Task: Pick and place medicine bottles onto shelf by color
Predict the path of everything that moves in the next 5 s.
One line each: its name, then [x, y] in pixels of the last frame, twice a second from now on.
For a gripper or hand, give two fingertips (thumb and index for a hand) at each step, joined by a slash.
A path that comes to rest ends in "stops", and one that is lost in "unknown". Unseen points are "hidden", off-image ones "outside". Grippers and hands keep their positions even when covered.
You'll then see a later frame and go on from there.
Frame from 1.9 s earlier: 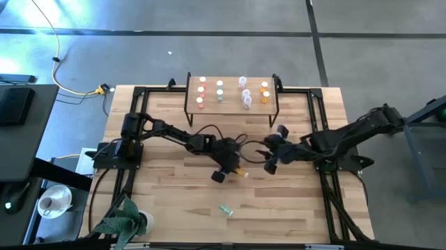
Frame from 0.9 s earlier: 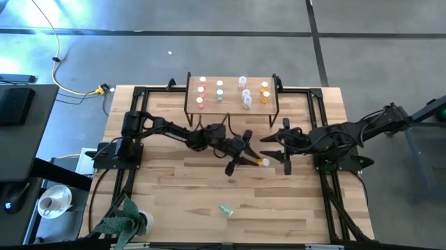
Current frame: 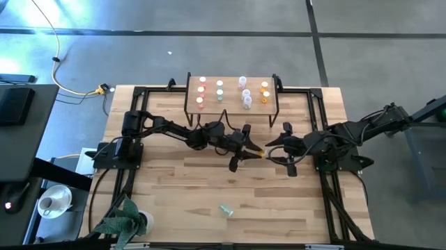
orange medicine bottle: [264, 153] [264, 152] [264, 151] [264, 151] [266, 144] [269, 123] [273, 104] [270, 106] [267, 107] stops
robot's left gripper: [263, 153]/[262, 157] [263, 153]/[262, 157] [263, 152]/[262, 157] [263, 151]/[261, 160] [261, 143]/[259, 153] [259, 138]/[257, 148] [245, 136]/[243, 146] [229, 138]/[226, 149] [225, 140]/[223, 151] stops
robot's right gripper: [266, 158]/[265, 147] [266, 155]/[266, 144] [266, 153]/[266, 147] [266, 153]/[266, 147] [267, 147]/[267, 142] [268, 125]/[271, 120] [274, 103]/[278, 99] [268, 106]/[272, 103] stops

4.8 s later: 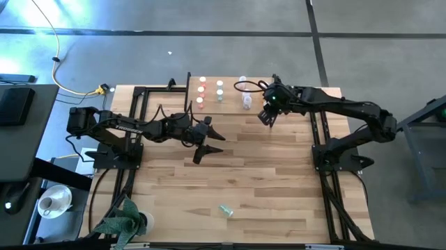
robot's left gripper: [225, 141]/[223, 151] [225, 141]/[223, 151] [225, 141]/[223, 151] [225, 141]/[223, 151] [223, 151]/[220, 162] [223, 161]/[219, 172] [225, 181]/[220, 192] [229, 199]/[223, 208] [226, 206]/[220, 215] [226, 204]/[221, 212] [225, 205]/[222, 209]
robot's right gripper: [264, 107]/[268, 104] [264, 106]/[268, 103] [264, 107]/[269, 102] [264, 104]/[269, 99] [262, 132]/[265, 125] [258, 154]/[260, 147] [249, 147]/[252, 140] stops

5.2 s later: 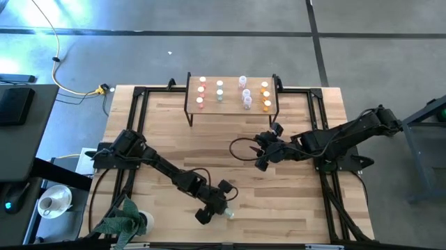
green medicine bottle: [227, 212] [227, 195] [218, 176] [215, 156] [215, 149] [216, 147] [216, 147] [216, 146] [218, 142] [219, 137] [221, 125]
robot's left gripper: [226, 207]/[224, 210] [227, 195]/[225, 199] [219, 176]/[217, 180] [216, 156]/[214, 160] [217, 148]/[216, 152] [217, 147]/[216, 151] [217, 149]/[216, 153] [217, 148]/[216, 153] stops
robot's right gripper: [250, 147]/[253, 139] [248, 149]/[251, 141] [238, 154]/[240, 146] [230, 138]/[232, 127] [224, 142]/[223, 130] [218, 150]/[217, 138] [217, 150]/[216, 139] [217, 149]/[217, 143] [217, 149]/[217, 143] [218, 148]/[217, 142] [220, 119]/[221, 113]

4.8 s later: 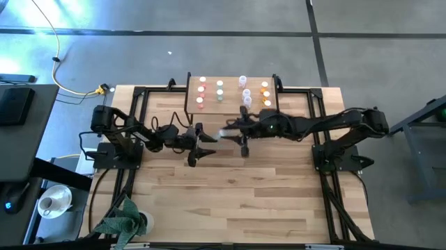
green medicine bottle: [220, 135] [222, 110] [222, 97] [221, 103] stops
robot's left gripper: [218, 142]/[216, 152] [217, 150]/[215, 159] [217, 149]/[215, 159] [217, 149]/[215, 159] [217, 149]/[215, 159] [217, 149]/[215, 159] [217, 149]/[215, 159] [213, 145]/[210, 155] [199, 148]/[196, 161] [191, 154]/[189, 166] [186, 157]/[184, 166]
robot's right gripper: [221, 137]/[221, 131] [224, 98]/[226, 93] [221, 100]/[223, 95] [218, 105]/[220, 100] [219, 106]/[220, 102] [219, 106]/[221, 100] [218, 104]/[221, 96] [227, 123]/[228, 115] [249, 139]/[249, 130] [274, 143]/[274, 135] [282, 146]/[281, 138]

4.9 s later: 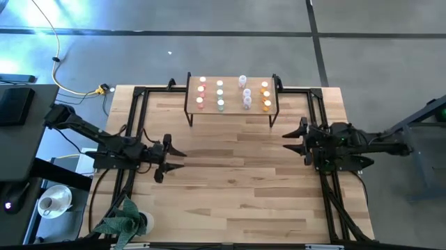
human hand: outside outside outside outside outside outside outside outside outside [3, 207]/[9, 202] [13, 186]/[23, 183]
robot's left gripper: [187, 157]/[185, 166] [181, 152]/[180, 158] [178, 154]/[178, 154] [173, 148]/[173, 148] [173, 141]/[173, 141] stops
robot's right gripper: [282, 145]/[281, 136] [284, 147]/[283, 139] [280, 149]/[280, 142] [280, 144]/[281, 137] [282, 131]/[285, 126] stops

